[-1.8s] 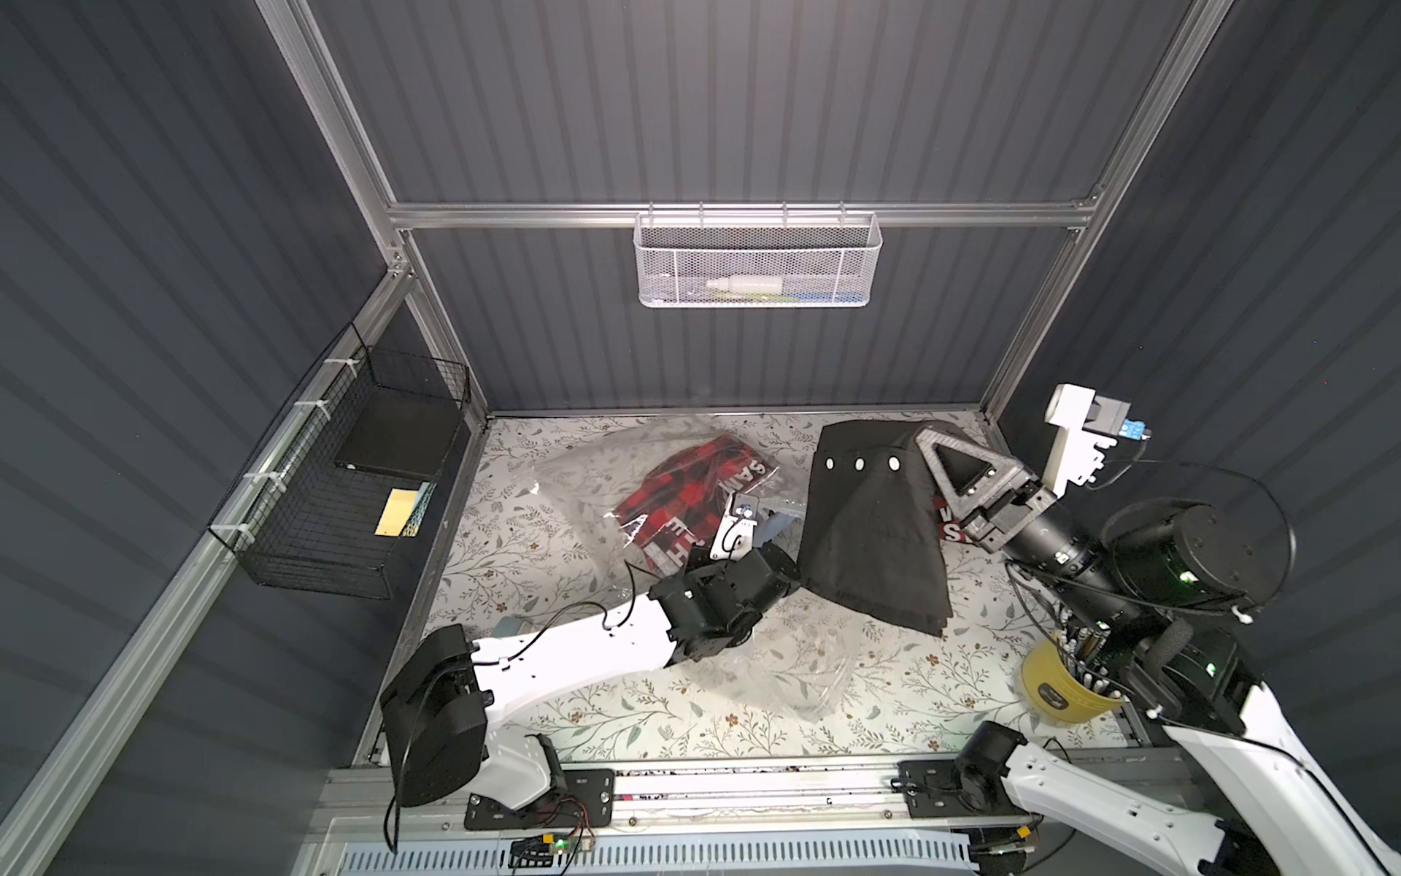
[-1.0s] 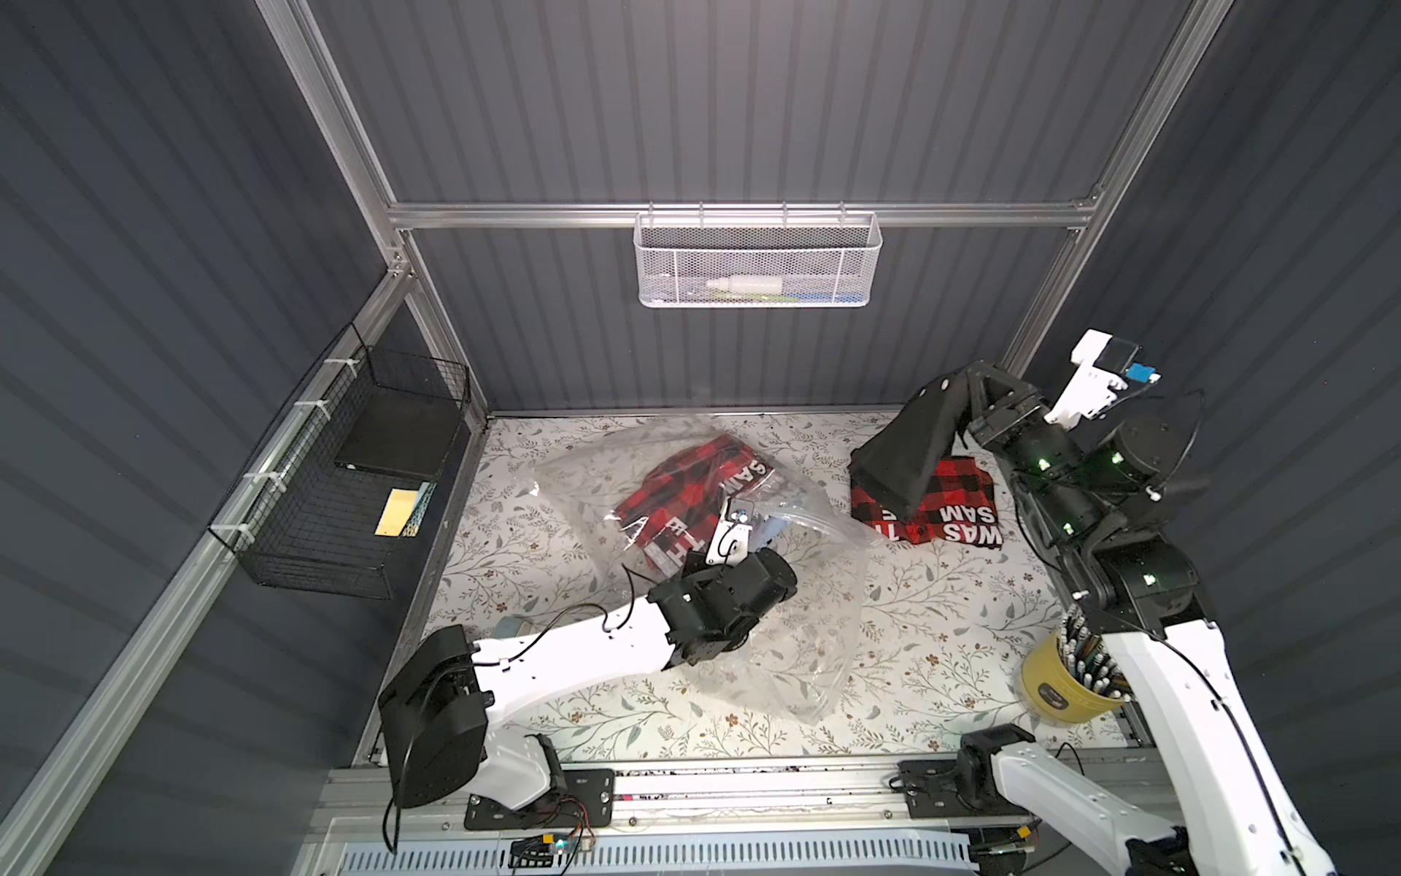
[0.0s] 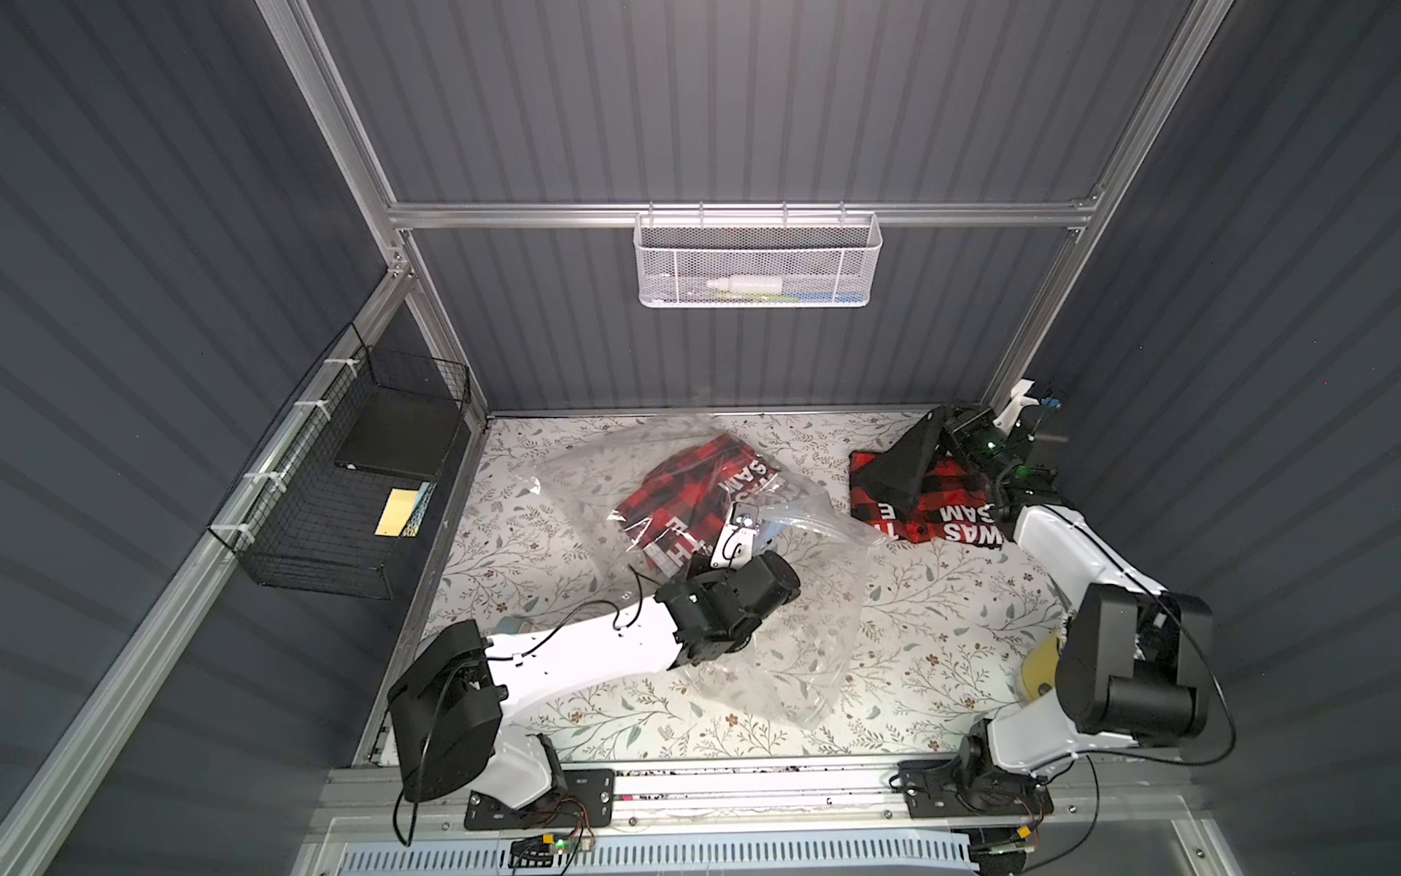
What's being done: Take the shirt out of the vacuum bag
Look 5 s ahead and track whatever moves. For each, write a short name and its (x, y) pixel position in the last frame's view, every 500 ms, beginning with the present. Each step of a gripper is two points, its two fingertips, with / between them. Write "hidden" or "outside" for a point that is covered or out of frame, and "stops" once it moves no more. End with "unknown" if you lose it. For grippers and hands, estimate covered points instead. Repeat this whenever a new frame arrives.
black buttoned shirt: (902, 466) (915, 488) (921, 488) (926, 490) (925, 484) (919, 475) (918, 457) (911, 469) (910, 488) stops
robot's right gripper: (947, 404)/(948, 405) (950, 457)/(950, 458) (958, 452)/(976, 478) (945, 492)/(967, 522) (934, 516)/(936, 518) (921, 479)/(921, 482) (913, 449)/(913, 451) (906, 463)/(906, 465) (909, 507)/(908, 511) (913, 512)/(916, 539) (976, 452)/(979, 485)

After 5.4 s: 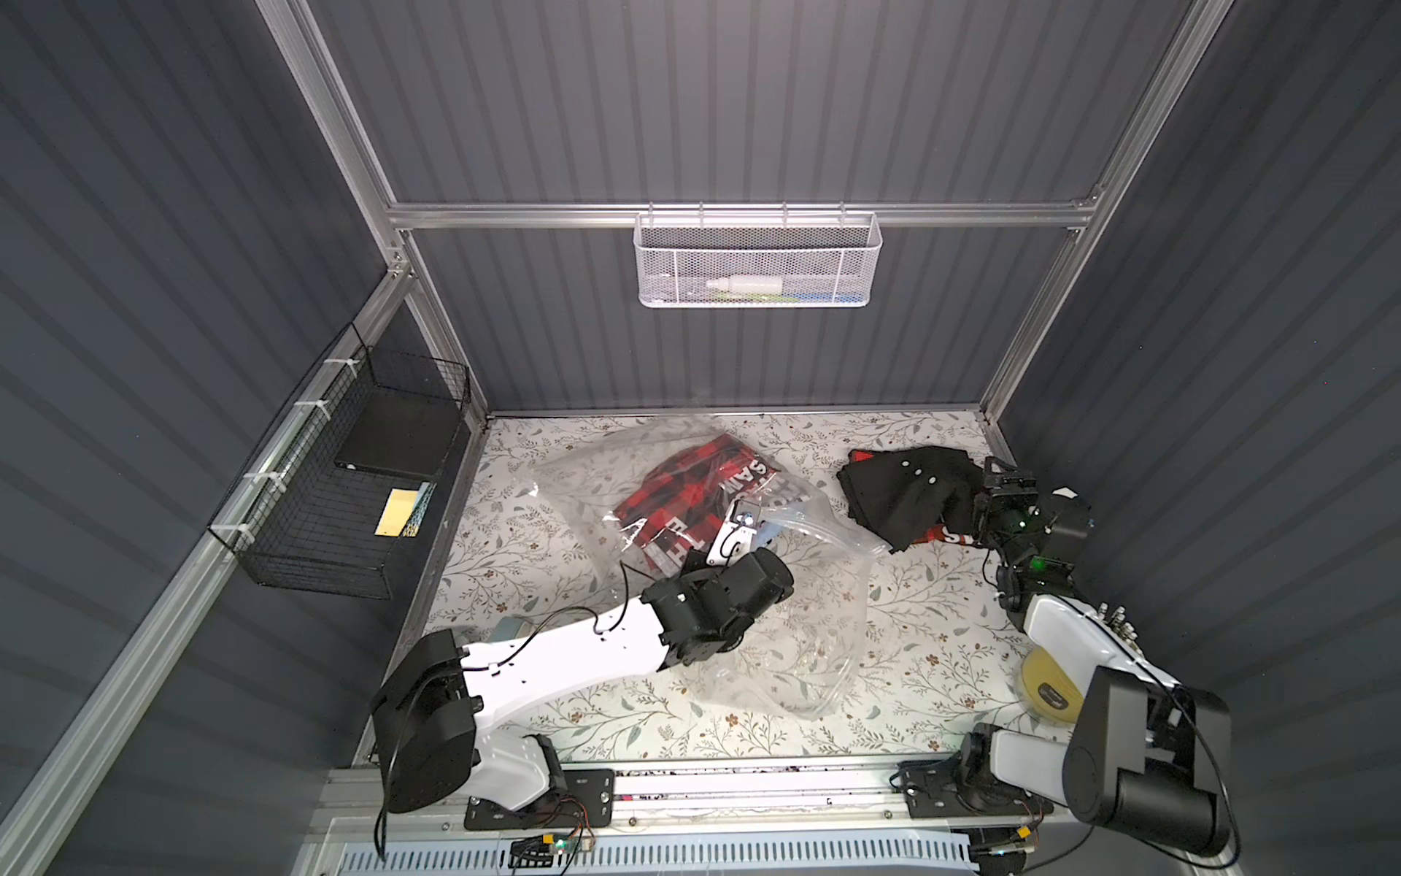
robot's right gripper: (989, 459)/(979, 495) (978, 470)/(961, 504) (965, 481)/(961, 490) (987, 456)/(987, 457) (975, 485)/(976, 486) (980, 496)/(993, 525) (963, 494)/(982, 528) (932, 531)/(950, 563) (921, 532)/(923, 536) (905, 497)/(906, 500) (904, 455)/(903, 458)

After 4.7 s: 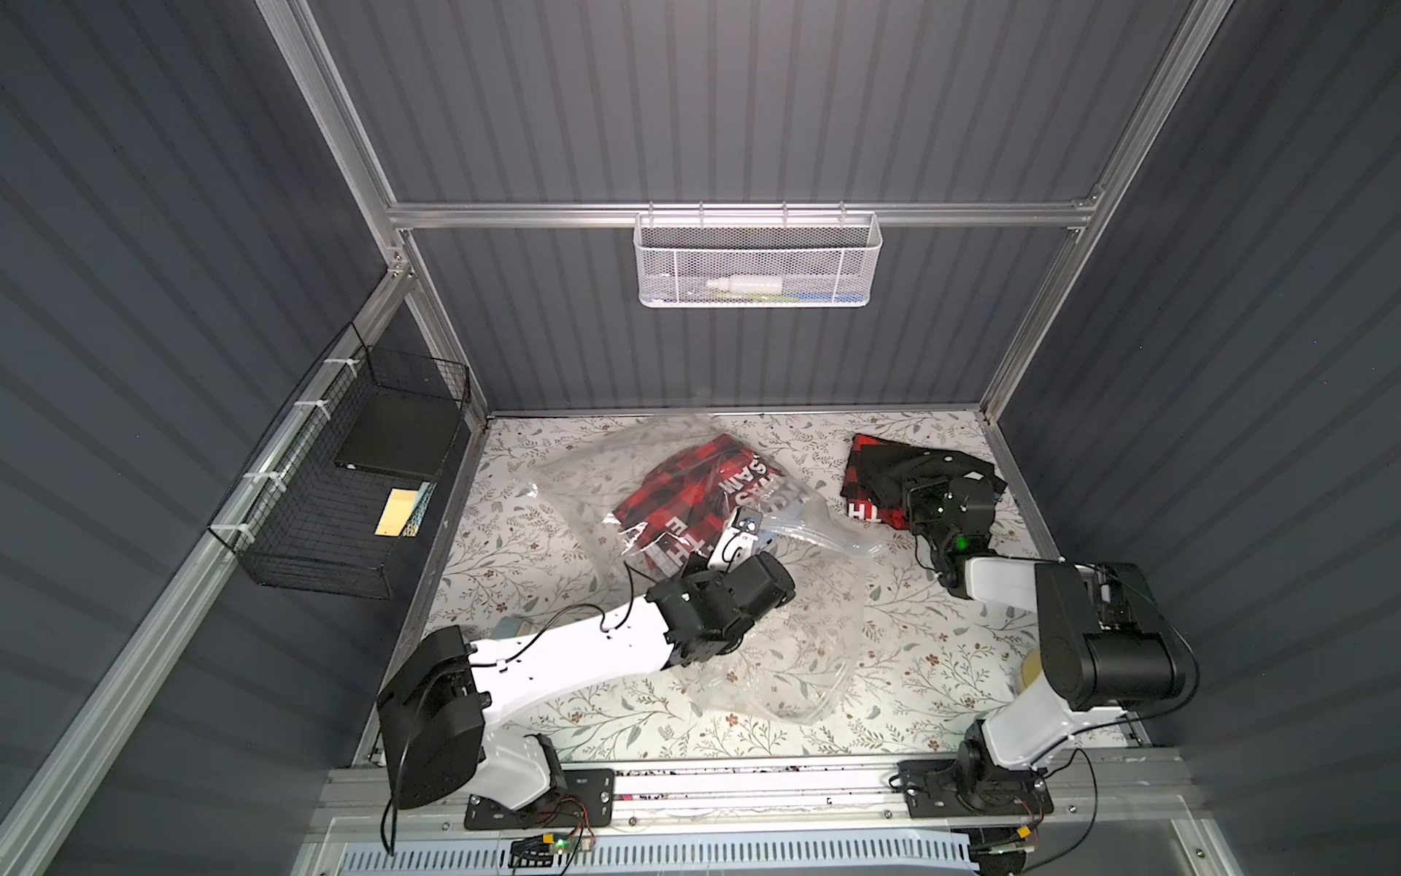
black buttoned shirt: (926, 477) (924, 464) (911, 435) (906, 454) (911, 474) stops
robot's left gripper: (718, 554)/(718, 554) (716, 552)/(716, 552) (718, 547)/(718, 547) (714, 547)/(714, 547) (712, 552)/(712, 552) (713, 551)/(713, 551) (715, 550)/(715, 550) (715, 553)/(715, 553) (716, 550)/(716, 550) (721, 547)/(721, 547) (736, 531)/(736, 531)
robot's right gripper: (903, 475)/(903, 478) (905, 439)/(904, 442) (908, 406)/(907, 408) (881, 468)/(880, 470) (883, 493)/(884, 510) (911, 472)/(914, 494) (912, 400)/(916, 424) (889, 468)/(894, 492) (926, 408)/(939, 436) (915, 448)/(930, 475) (886, 449)/(912, 465)

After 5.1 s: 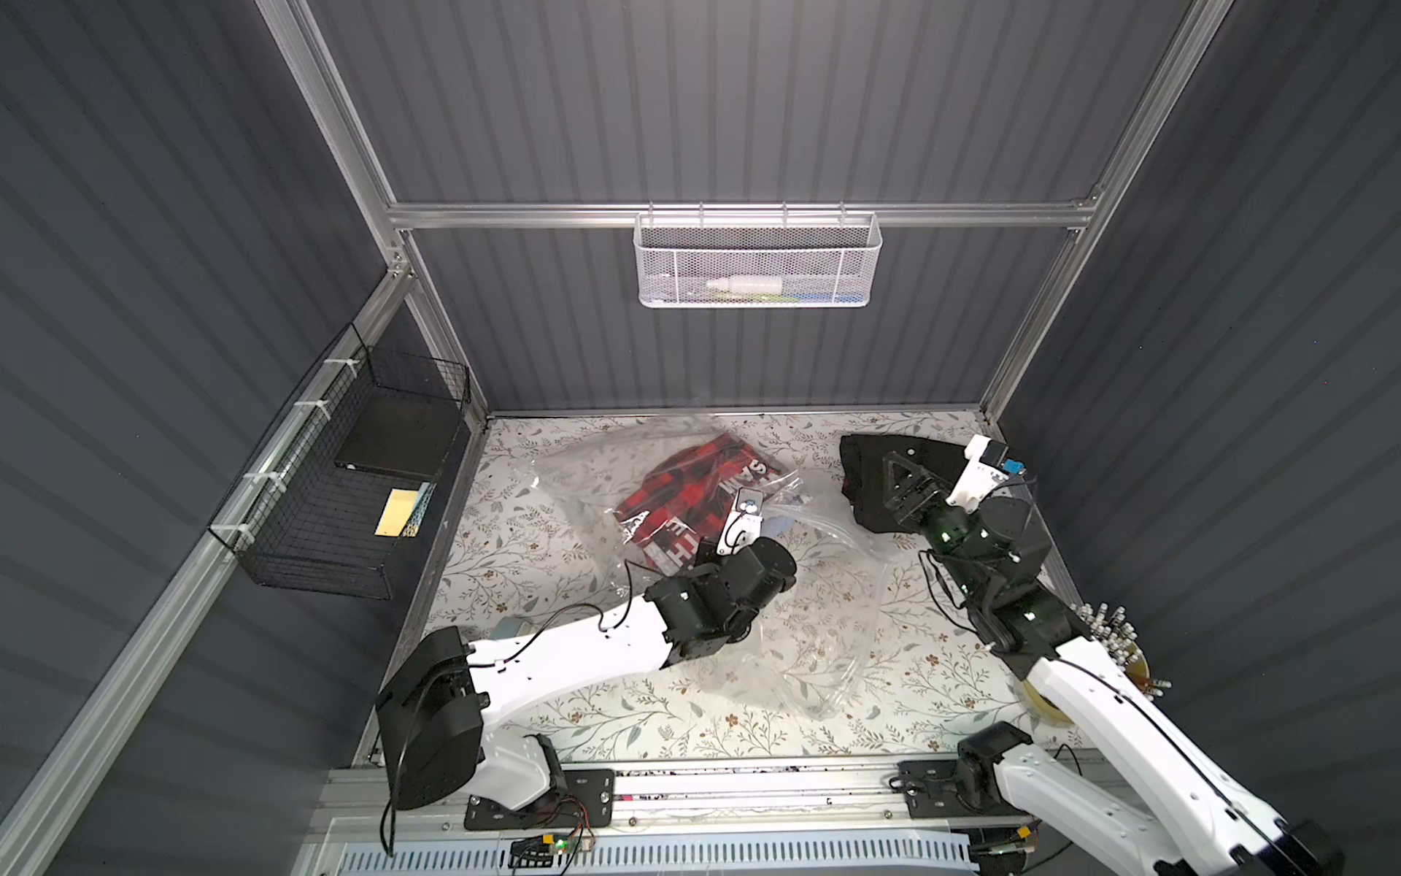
clear plastic vacuum bag: (722, 554) (720, 545) (712, 532) (703, 528) (692, 528) stops
robot's left gripper: (739, 529)/(739, 529) (754, 513)/(754, 513) (752, 458)/(752, 458) (734, 474)/(734, 474) (712, 486)/(712, 486) (705, 501)/(705, 501) (707, 501)/(707, 501) (708, 499)/(708, 499) (712, 494)/(712, 494) (719, 480)/(719, 480) (762, 471)/(762, 471)
robot's right gripper: (888, 456)/(914, 469) (871, 525)/(882, 528) (829, 565)/(837, 568) (830, 540)/(834, 543) (804, 488)/(808, 490) (792, 456)/(805, 462) (818, 445)/(857, 456) (817, 479)/(831, 485) (755, 522)/(774, 520) (758, 508)/(778, 514) (742, 508)/(759, 514)

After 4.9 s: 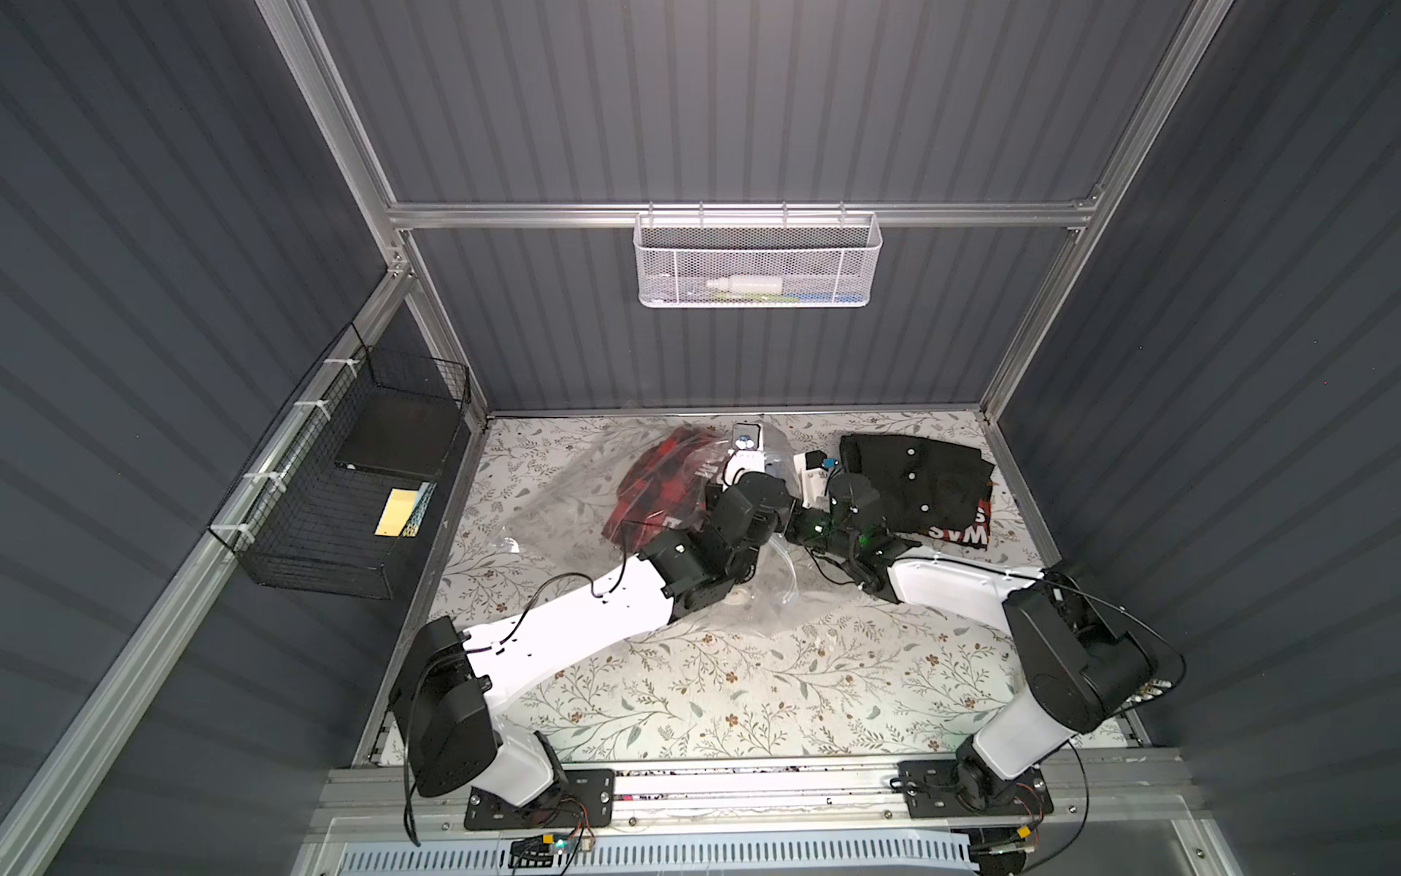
robot's left gripper: (759, 469)/(759, 469) (758, 469)/(758, 469) (757, 469)/(757, 469) (758, 471)/(758, 471) (756, 472)/(756, 472) (751, 481)/(751, 481) (748, 484)/(748, 484) (744, 487)/(744, 487) stops
robot's right gripper: (743, 504)/(760, 511) (759, 524)/(779, 528) (780, 545)/(803, 547) (757, 570)/(782, 570) (753, 524)/(774, 528) (724, 513)/(743, 517) (721, 508)/(739, 514) (720, 508)/(739, 514) (723, 507)/(744, 515) (717, 501)/(732, 507) (717, 495)/(719, 496)

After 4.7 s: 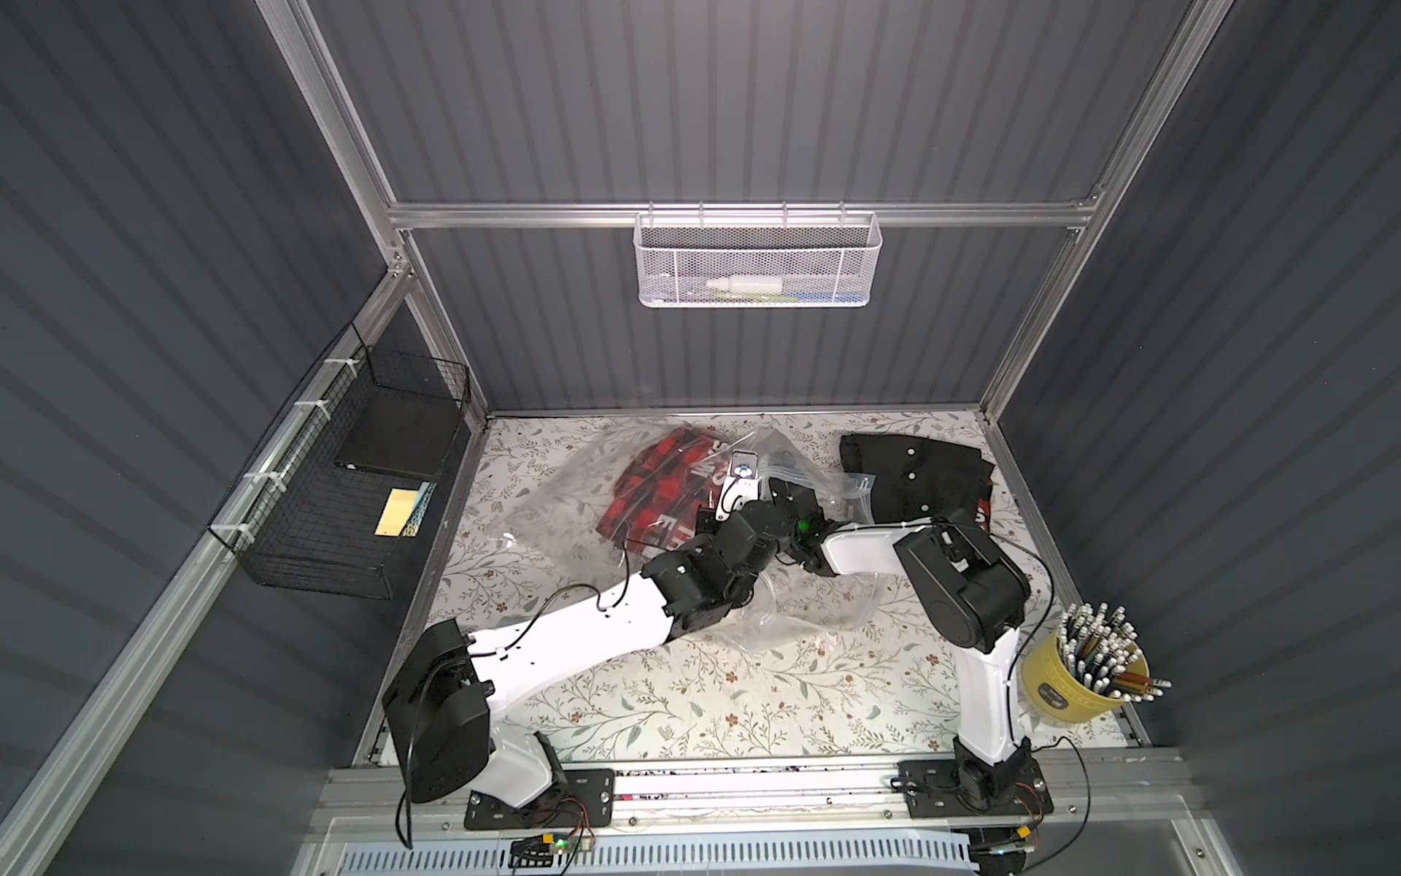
red plaid lettered shirt: (674, 495) (683, 499) (692, 502) (700, 506) (700, 506) (723, 515) (769, 537) (806, 540) (837, 502) (885, 457) (930, 423)
robot's left gripper: (739, 492)/(739, 492) (739, 494)/(739, 494) (738, 496)/(738, 496) (734, 500)/(734, 500) (733, 501)/(733, 501) (733, 501)/(733, 501) (731, 505)/(731, 505) (725, 511)/(725, 511) (713, 515)/(713, 515) (703, 524)/(703, 524) (701, 527)/(701, 527)
robot's right gripper: (717, 499)/(729, 504) (717, 494)/(719, 495) (741, 507)/(743, 508) (744, 517)/(753, 520) (731, 507)/(740, 511) (749, 513)/(751, 514) (781, 518)/(783, 518) (812, 497)/(814, 498) (866, 445)/(868, 446) (944, 386)/(947, 387) (982, 364)/(984, 367)

